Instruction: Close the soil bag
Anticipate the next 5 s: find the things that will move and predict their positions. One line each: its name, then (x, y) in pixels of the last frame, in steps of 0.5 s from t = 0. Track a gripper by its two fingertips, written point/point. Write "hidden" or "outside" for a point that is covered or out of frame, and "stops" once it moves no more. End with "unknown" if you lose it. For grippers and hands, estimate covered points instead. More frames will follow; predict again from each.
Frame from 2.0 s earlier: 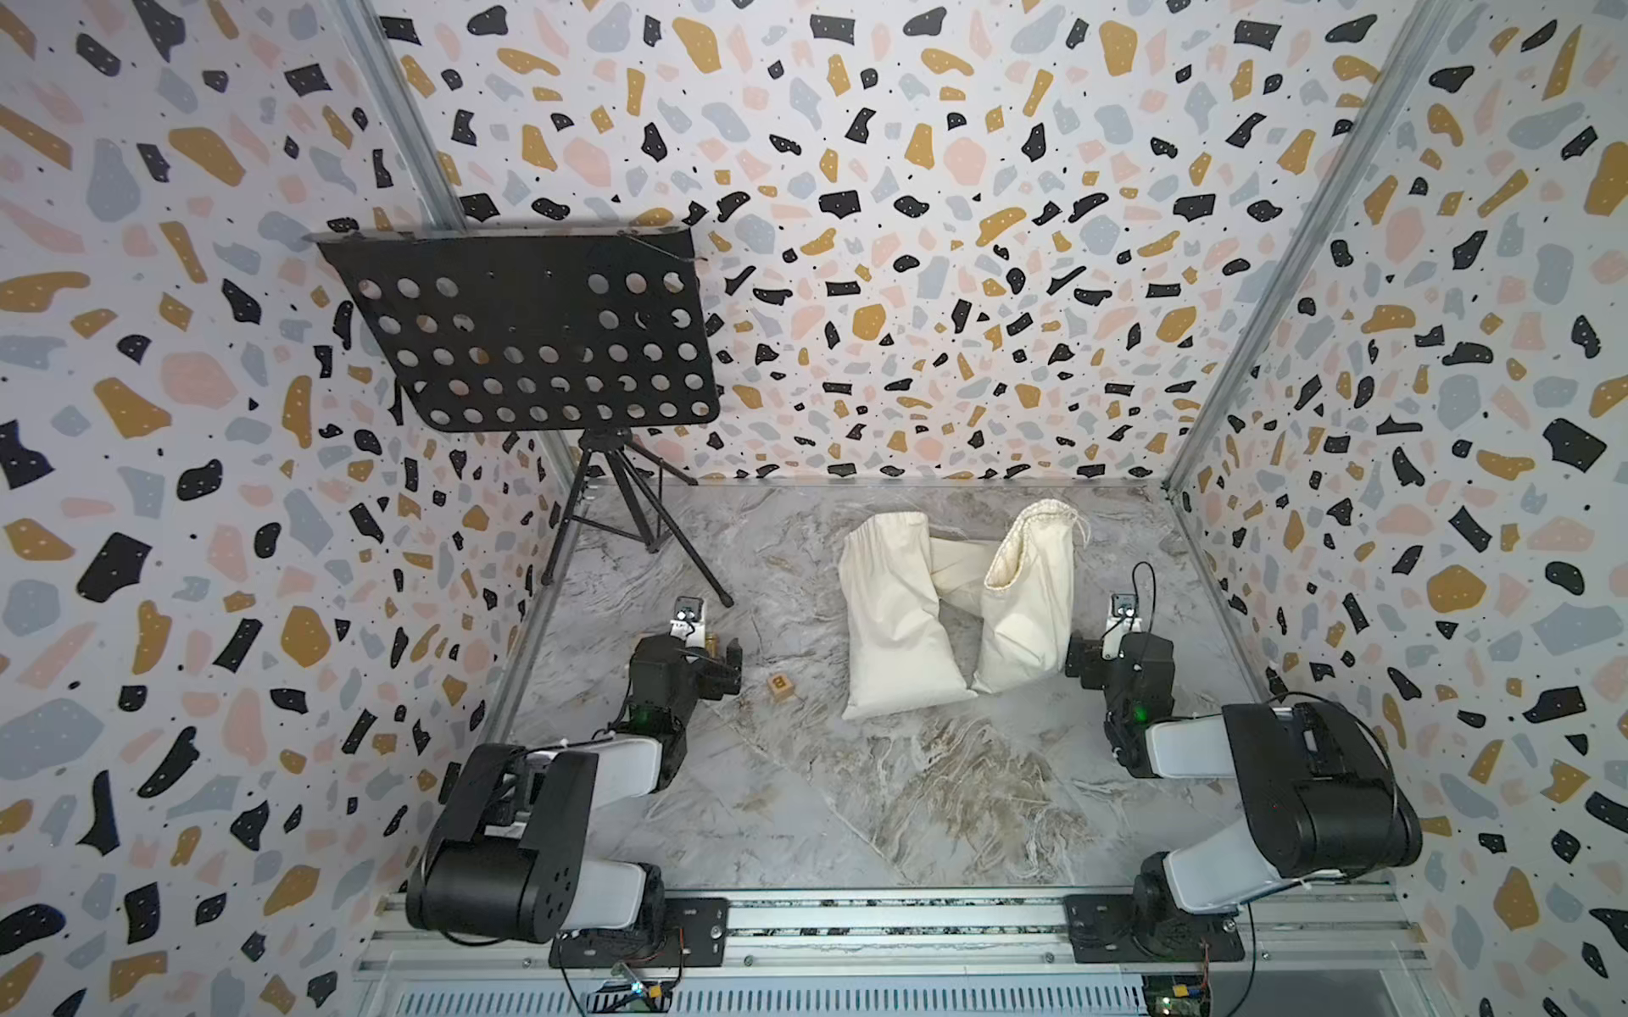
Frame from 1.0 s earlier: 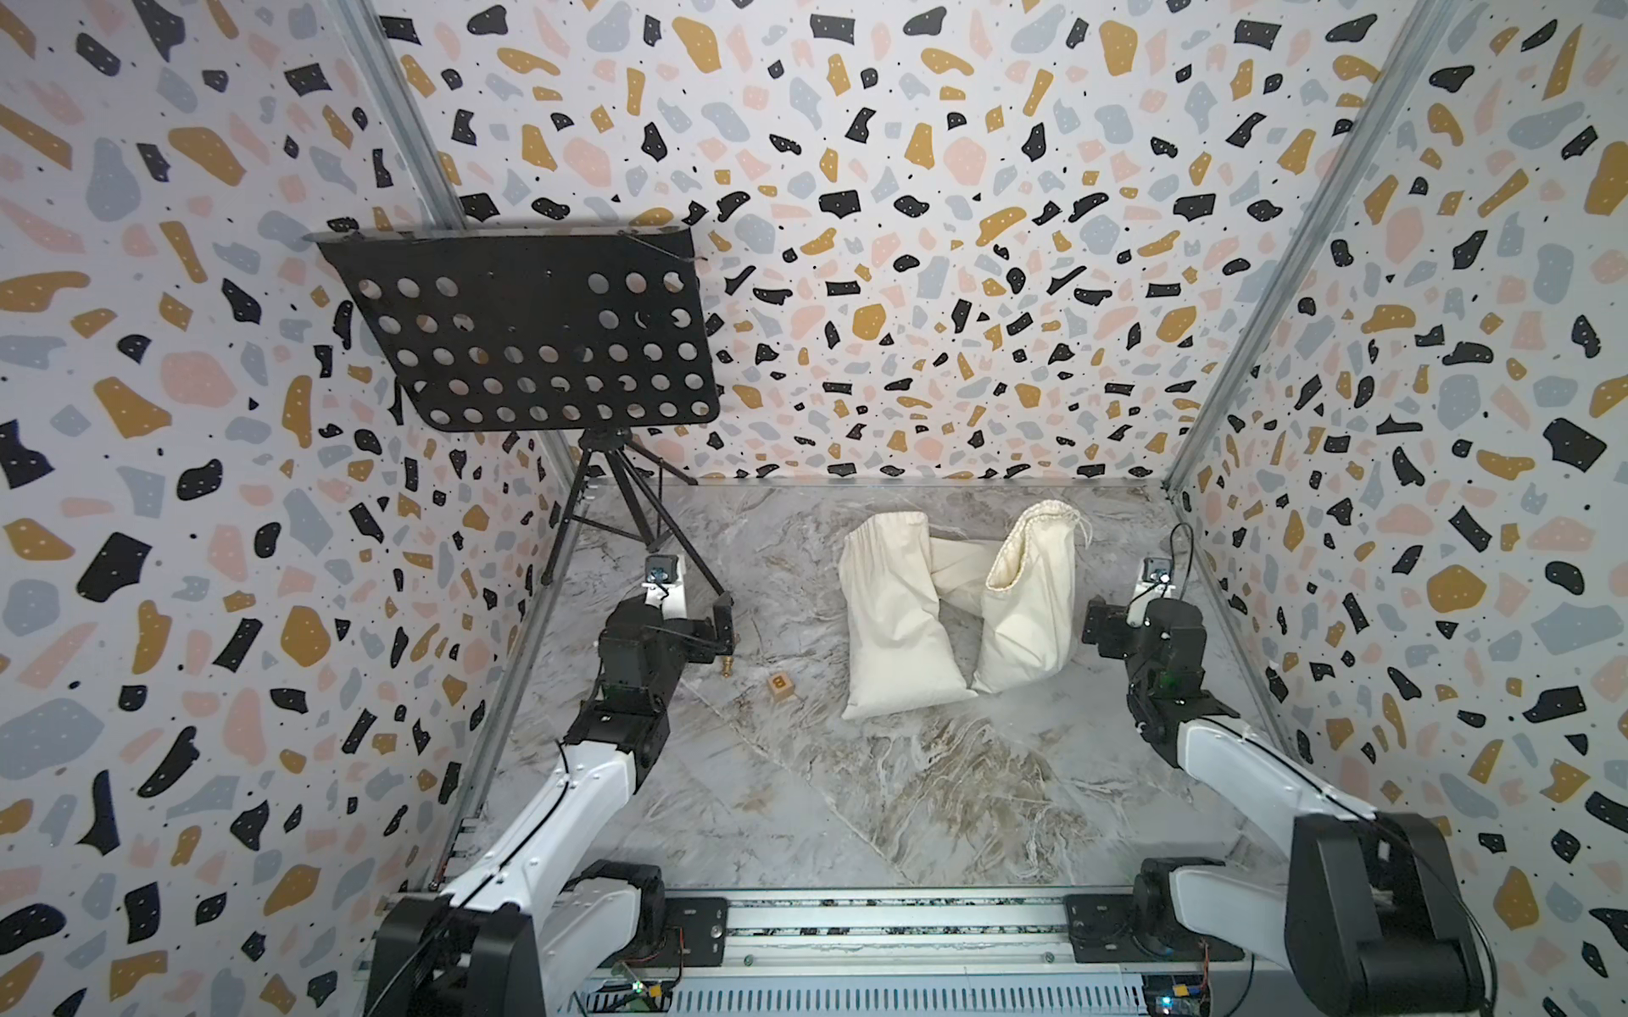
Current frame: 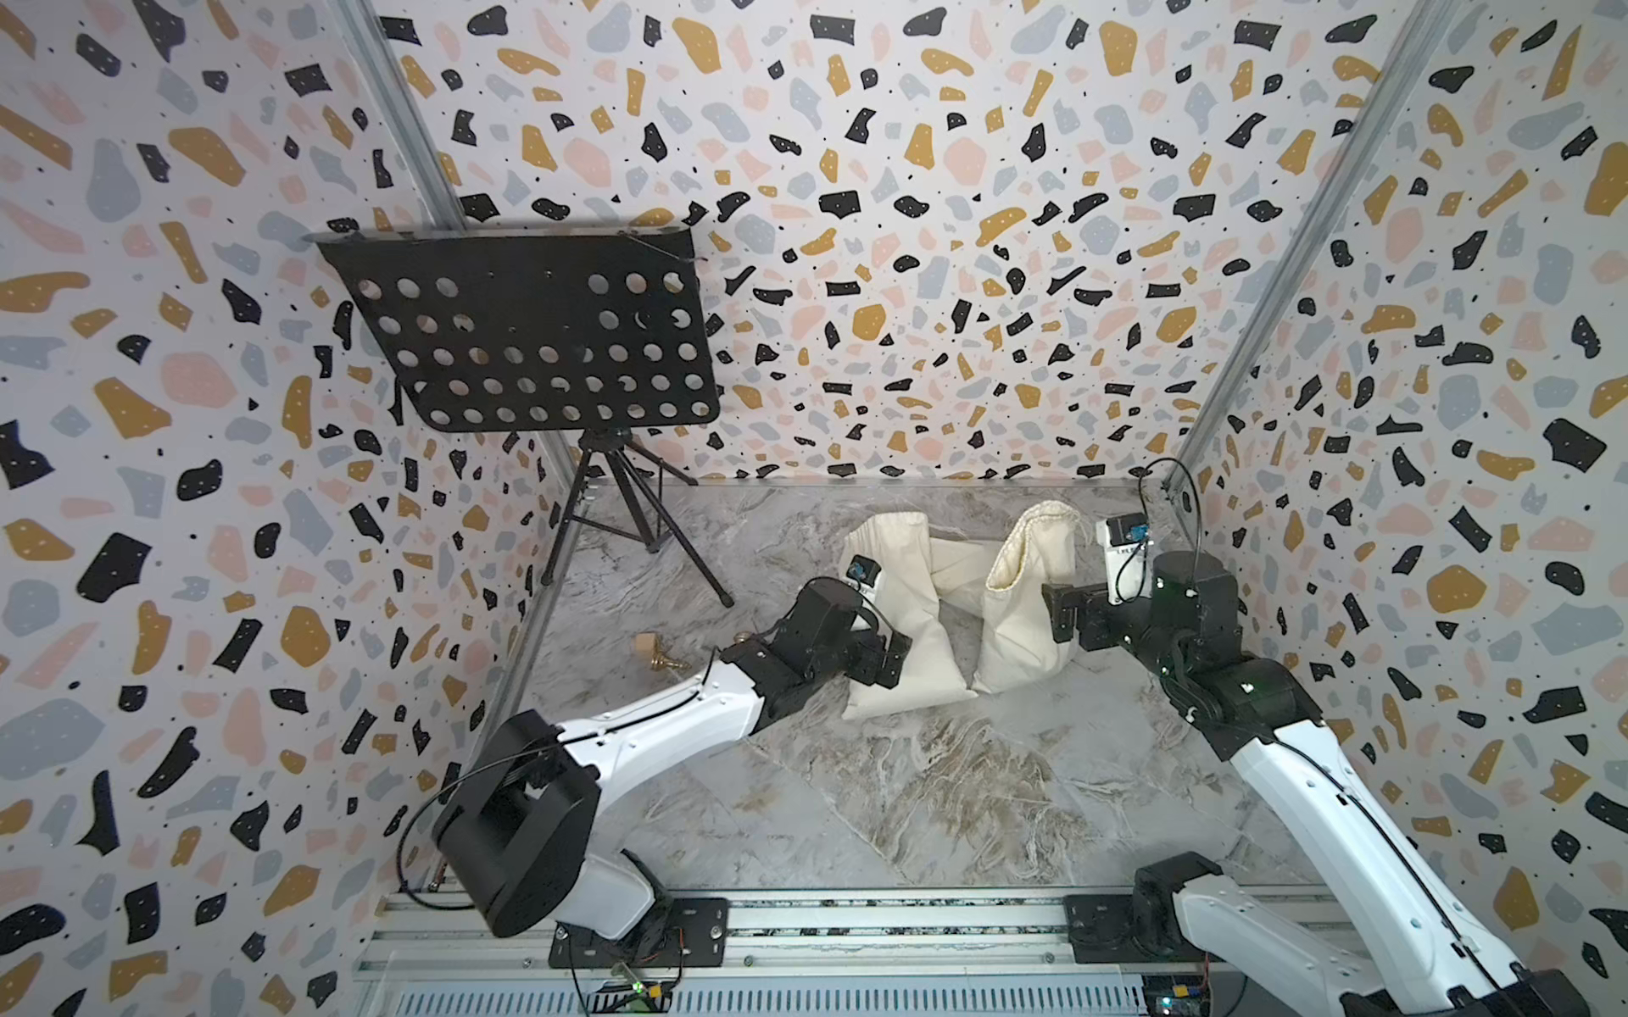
cream drawstring soil bag: (898, 620) (898, 624) (890, 586) (872, 587) (873, 596) (879, 608) (882, 610) (899, 614) (911, 636) stops
left gripper: (890, 684)/(908, 641) (870, 628)/(876, 595) (850, 624)/(862, 579) (827, 669)/(850, 608) (818, 682)/(847, 616) (815, 681)/(846, 615) (809, 674)/(843, 608) (798, 677)/(831, 613) (786, 692)/(819, 633) (803, 687)/(840, 637) (801, 679)/(847, 625)
right gripper: (1058, 641)/(1046, 587) (1062, 641)/(1048, 585) (1052, 631)/(1026, 572) (974, 623)/(926, 582) (952, 612)/(902, 584) (958, 590)/(914, 565) (941, 573)/(908, 559) (938, 585)/(916, 573) (941, 623)/(931, 608) stops

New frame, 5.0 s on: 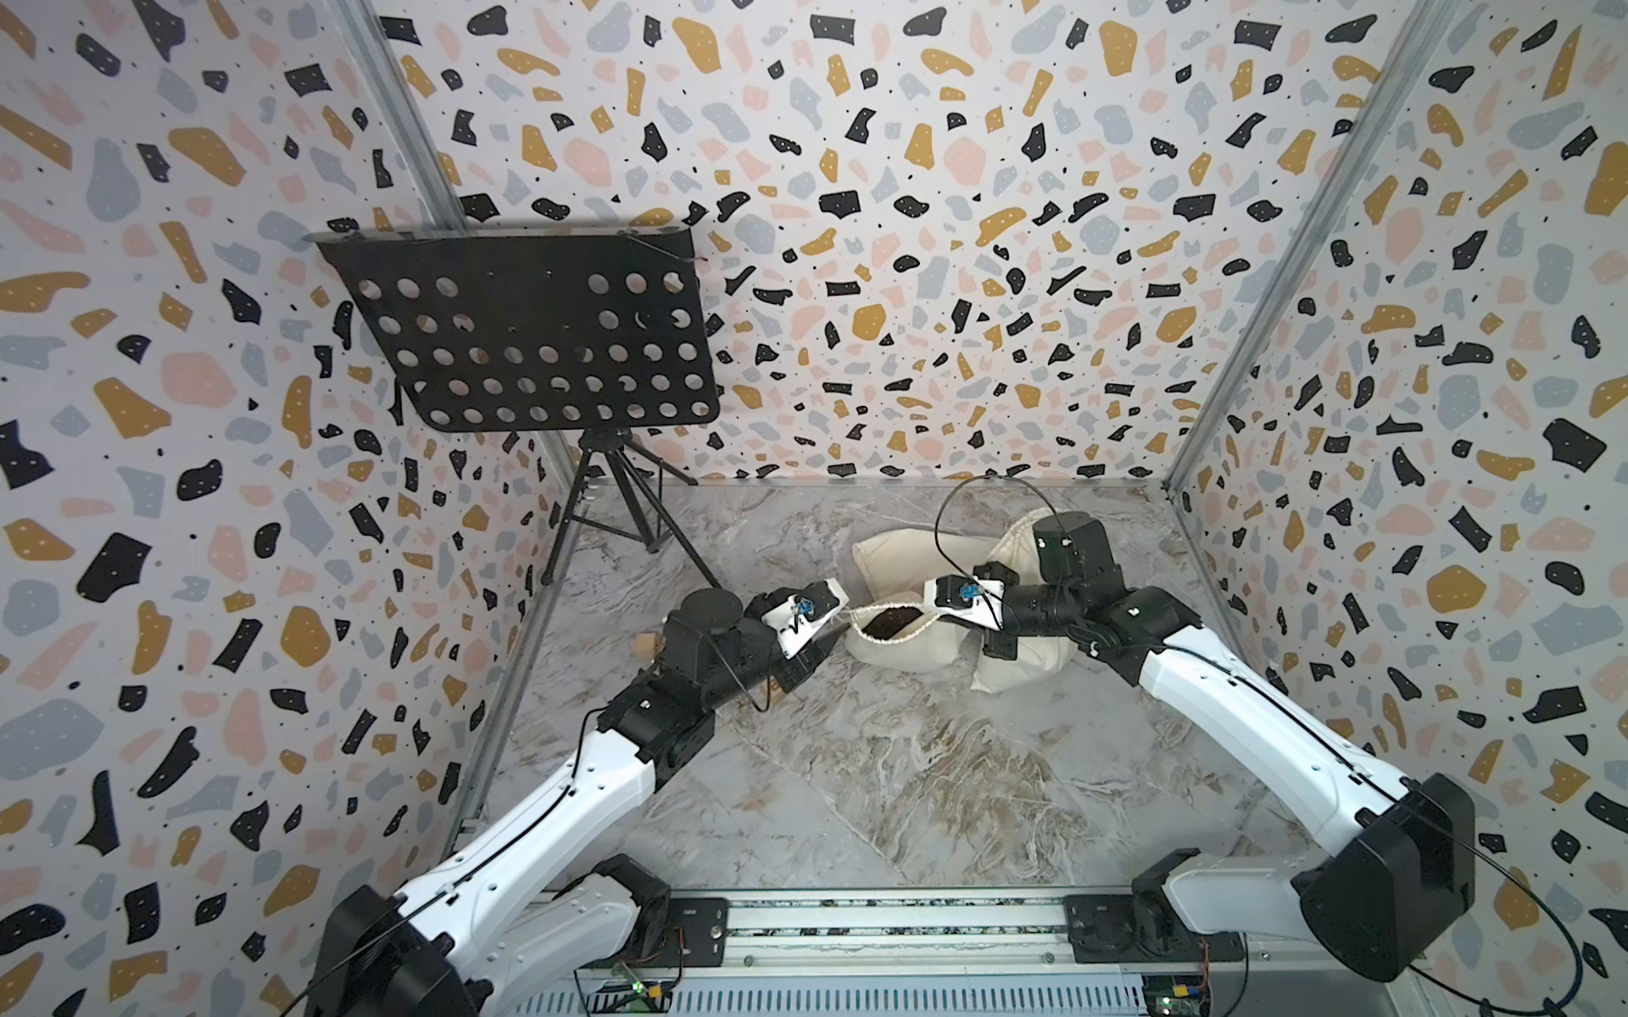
left gripper: (801, 679)/(847, 625) (812, 672)/(844, 617) (814, 661)/(839, 608) (817, 661)/(839, 605) (819, 618)/(829, 585) (834, 544)/(839, 529) (837, 536)/(842, 524) (800, 531)/(804, 519) (790, 516)/(792, 503) (769, 540)/(771, 527) (773, 542)/(775, 529)
right gripper: (941, 623)/(931, 608) (933, 627)/(926, 607) (870, 661)/(885, 600) (888, 638)/(857, 608) (903, 613)/(885, 590) (895, 618)/(870, 590) (870, 605)/(837, 570) (891, 577)/(872, 542) (927, 560)/(913, 530) (935, 590)/(922, 560) (894, 622)/(877, 593)

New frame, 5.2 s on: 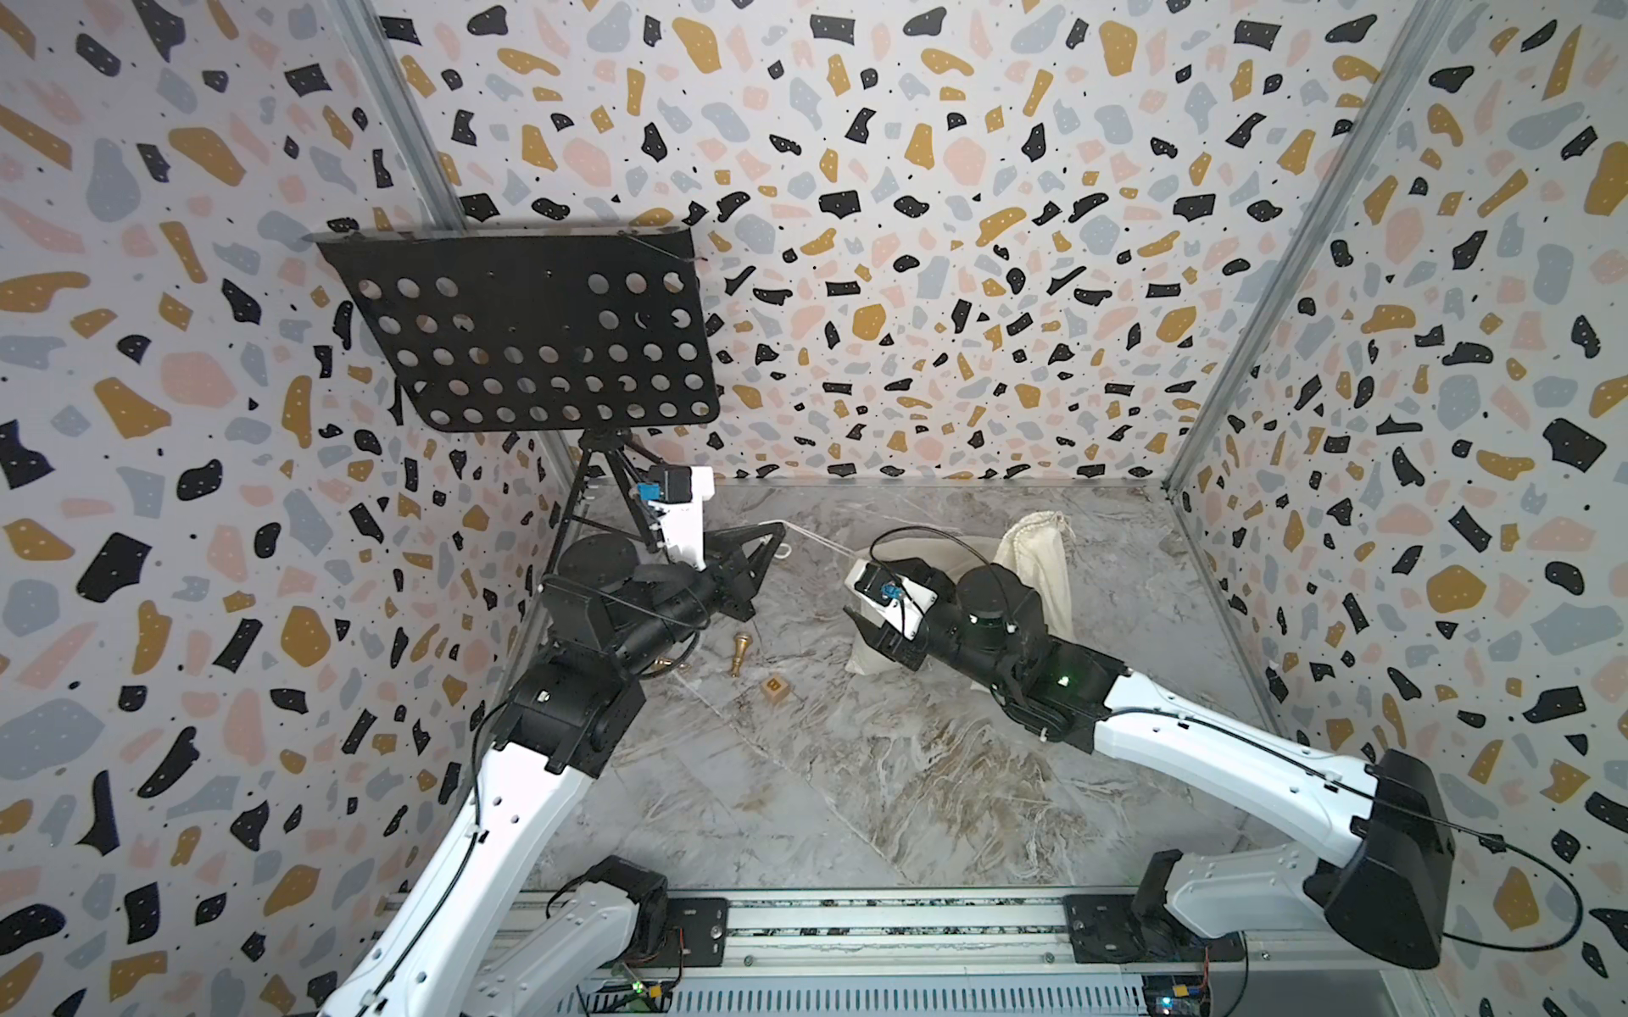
cream drawstring soil bag: (900, 623) (898, 616) (899, 615) (892, 614) (897, 607) (921, 590) (895, 620) stops
left gripper: (781, 536)/(784, 524) (779, 548)/(781, 536) (777, 563)/(778, 553) (776, 543)/(777, 532) (764, 543)/(765, 532) (748, 547)/(750, 536) (796, 575)/(799, 564) (805, 558)/(805, 548) stops
right gripper: (865, 636)/(845, 608) (856, 603)/(838, 566) (875, 590)/(858, 556) (902, 575)/(885, 539) (913, 571)/(895, 537) (928, 564)/(911, 534) (926, 625)/(911, 597) (884, 644)/(870, 615) (878, 640)/(862, 607) (882, 625)/(861, 590) (858, 612)/(837, 578)

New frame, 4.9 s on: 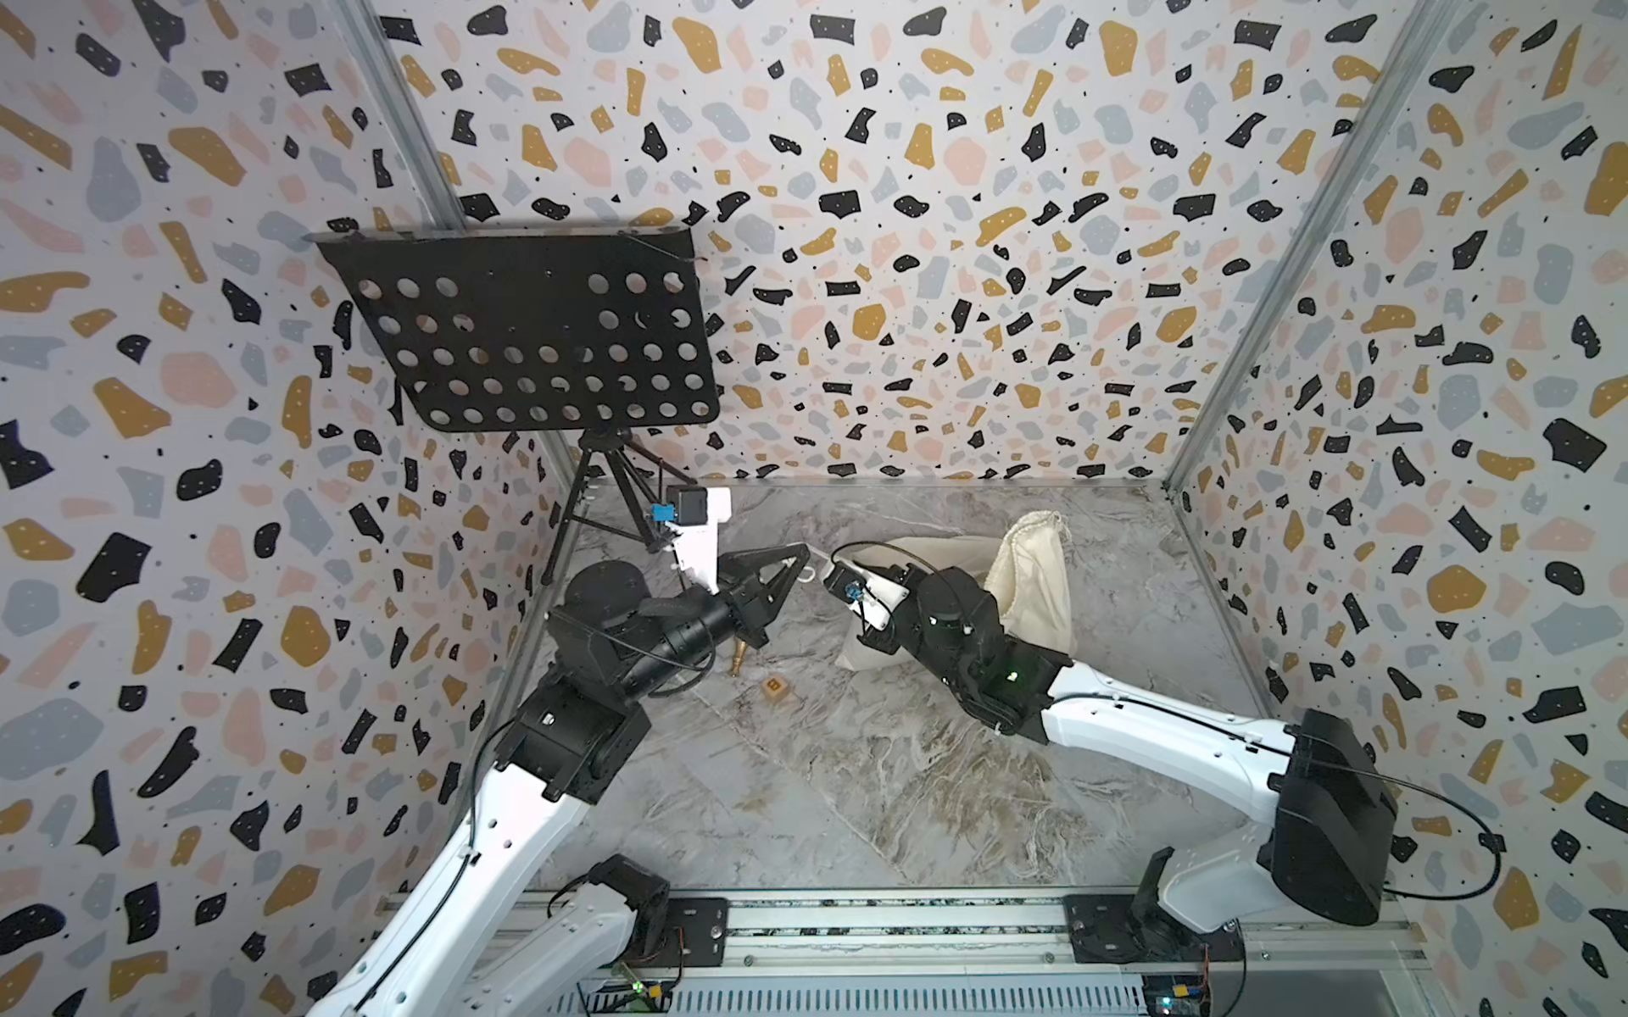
cream drawstring soil bag: (888, 623) (893, 615) (901, 609) (927, 609) (944, 612) (1029, 488) (1267, 445) (1142, 575) (1154, 572) (1174, 560) (1175, 559)
cream drawstring soil bag: (1028, 597) (1028, 597) (1028, 597) (1028, 602) (1033, 627) (1038, 621) (1076, 643) (1117, 697) (1122, 713) (1084, 707) (910, 657)
cream cloth bag: (944, 577) (944, 577) (944, 577) (944, 577) (944, 577) (944, 577) (944, 577) (944, 577) (944, 577) (944, 577) (960, 534)
left gripper: (806, 557)/(806, 547) (799, 585)/(799, 572) (799, 555)/(801, 542) (791, 561)/(793, 546) (790, 642)/(805, 590) (790, 653)/(799, 590) (817, 666)/(842, 608) (819, 669)/(847, 610) (821, 669)/(849, 613) (819, 669)/(847, 613) (810, 678)/(833, 620)
right gripper: (850, 615)/(827, 582) (890, 597)/(878, 562) (914, 589)/(902, 556) (936, 595)/(923, 562) (965, 593)/(949, 560) (1071, 476)/(1068, 427) (1223, 427)/(1239, 384) (1163, 590)/(1175, 562) (1158, 623)/(1178, 583) (1060, 682)/(1073, 644) (889, 651)/(888, 617)

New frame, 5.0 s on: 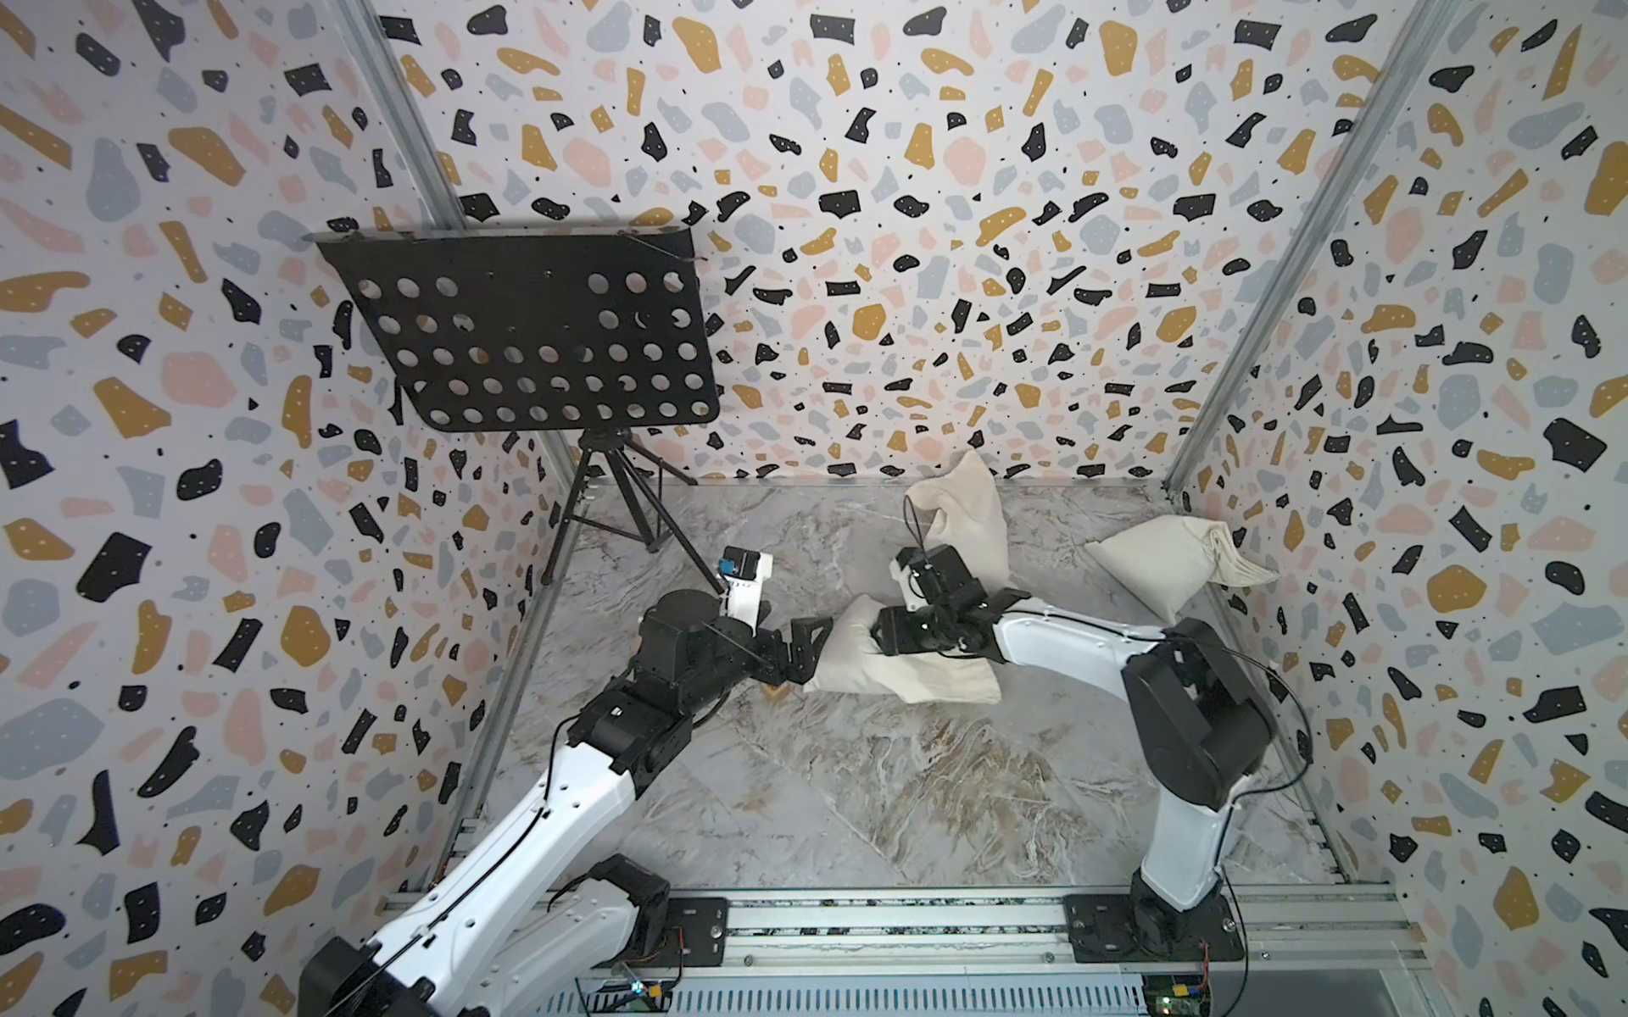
cream drawstring soil bag: (898, 653) (877, 651) (865, 651) (859, 654) (852, 673) (844, 694) (831, 699) (835, 696) (834, 682) (836, 655) (847, 638)
left gripper: (809, 679)/(832, 620) (859, 678)/(888, 640) (926, 661)/(956, 653) (902, 665)/(912, 650) (861, 672)/(860, 644) (824, 691)/(829, 657) (817, 702)/(822, 665) (819, 704)/(824, 664) (808, 686)/(812, 646) (798, 660)/(811, 613) (828, 666)/(864, 605)
right gripper: (878, 648)/(875, 615) (931, 665)/(935, 629) (1046, 694)/(1051, 653) (1032, 690)/(1024, 646) (997, 683)/(976, 641) (958, 673)/(946, 630) (926, 655)/(948, 610) (926, 642)/(937, 615) (953, 602)/(942, 586) (950, 555)/(937, 540) (918, 552)/(906, 536)

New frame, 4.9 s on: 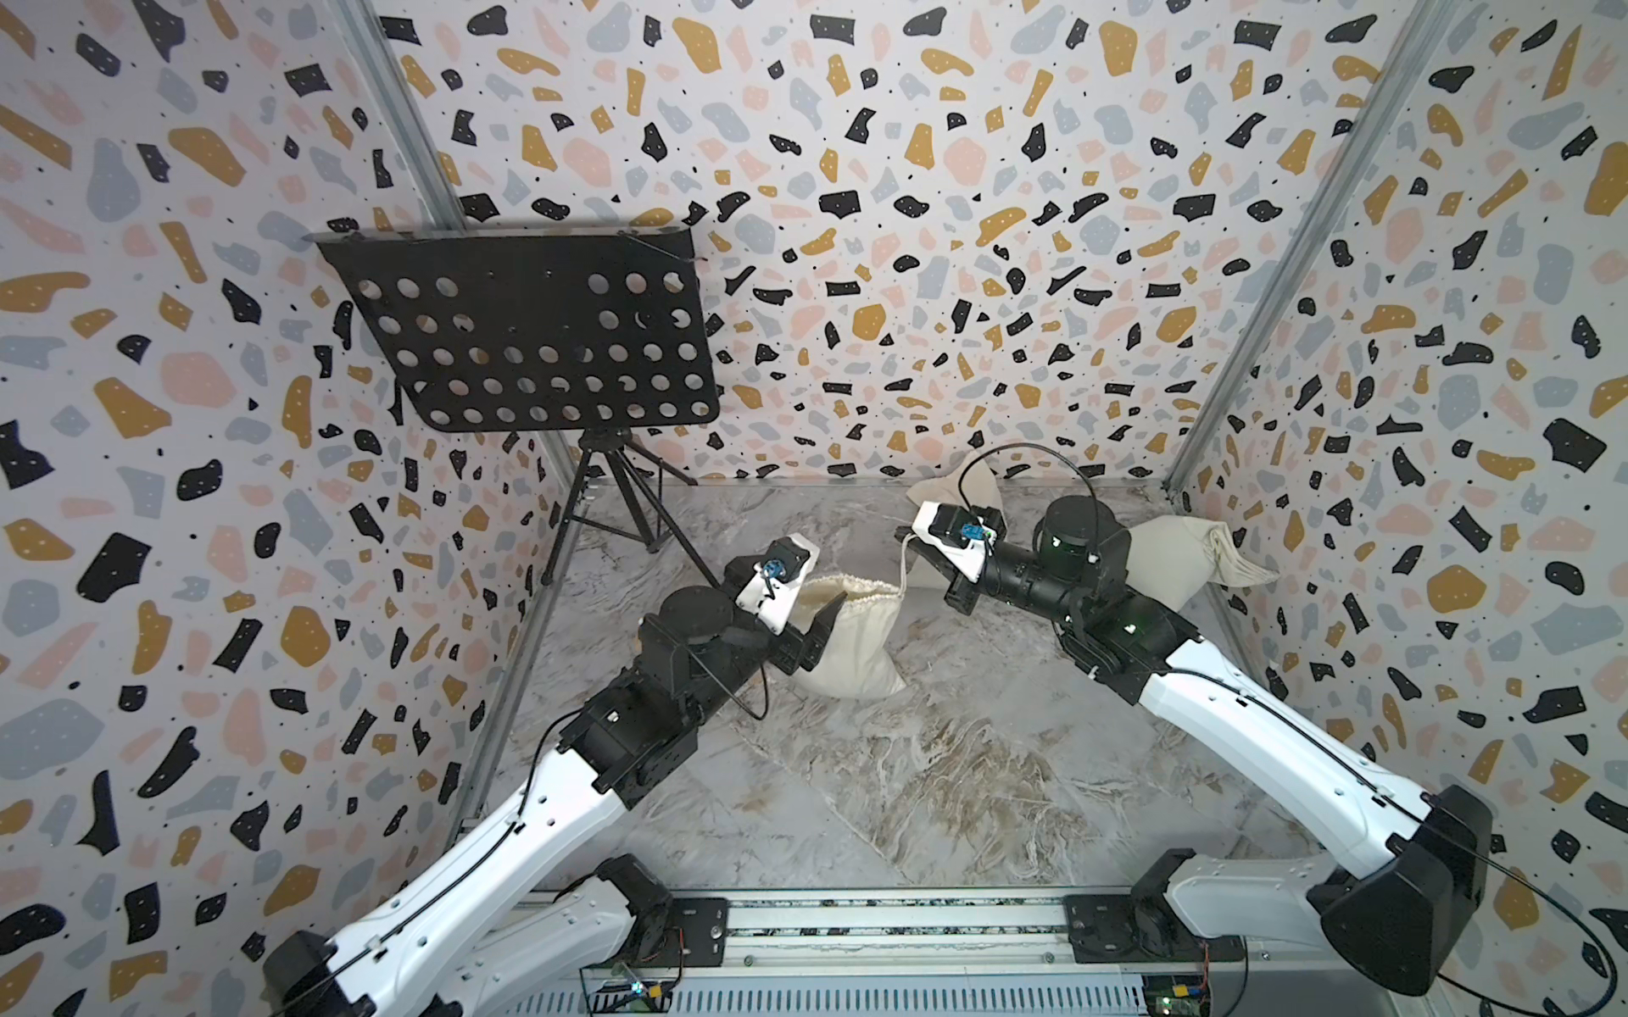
small brass chess piece: hidden hidden hidden hidden hidden hidden (667, 607) (648, 582) (645, 558) stops
left gripper: (811, 664)/(842, 600) (875, 674)/(926, 618) (895, 610)/(893, 580) (857, 600)/(856, 574) (818, 604)/(817, 581) (817, 650)/(833, 614) (868, 646)/(908, 600) (900, 602)/(920, 568) (912, 594)/(921, 563) (913, 600)/(916, 570) (856, 596)/(852, 563)
right gripper: (918, 552)/(906, 536) (918, 552)/(906, 536) (949, 559)/(936, 544) (994, 576)/(983, 555) (1022, 576)/(1011, 552) (978, 528)/(965, 510) (954, 519)/(942, 504) (968, 521)/(957, 506) (987, 531)/(976, 513) (1025, 552)/(1015, 529) (1000, 520)/(989, 501)

